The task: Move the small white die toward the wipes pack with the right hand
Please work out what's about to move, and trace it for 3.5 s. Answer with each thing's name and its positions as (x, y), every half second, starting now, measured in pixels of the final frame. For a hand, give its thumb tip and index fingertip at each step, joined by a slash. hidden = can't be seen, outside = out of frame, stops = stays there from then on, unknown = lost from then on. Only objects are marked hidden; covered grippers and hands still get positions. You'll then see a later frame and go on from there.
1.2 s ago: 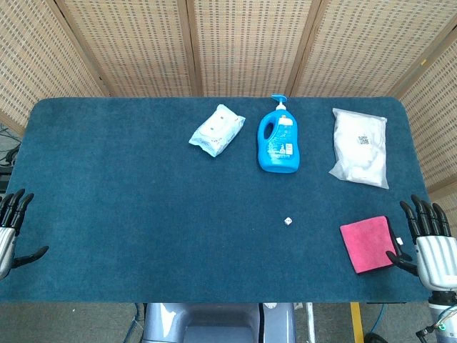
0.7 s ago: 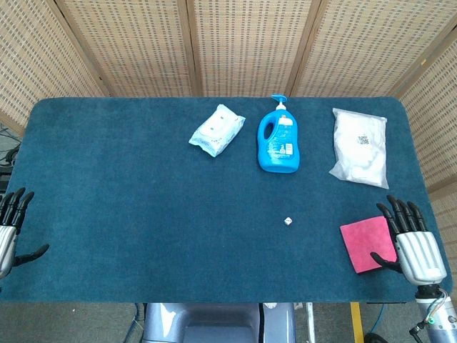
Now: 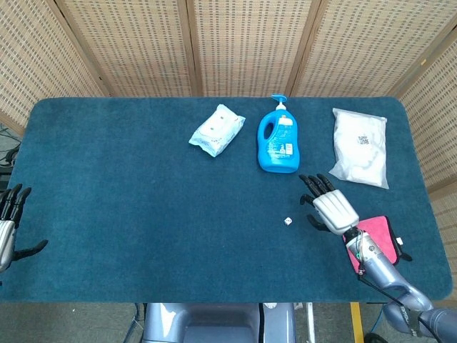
small white die: (288, 222) (288, 222) (288, 222) (288, 222) (287, 219) (279, 203) (258, 183) (214, 180)
right robot hand: (308, 217)/(301, 203) (303, 219)/(296, 207) (295, 223)/(288, 213) (291, 224)/(285, 217) (290, 222)/(285, 214) (282, 206)/(278, 198) (274, 187)/(268, 173) (279, 189)/(266, 152)

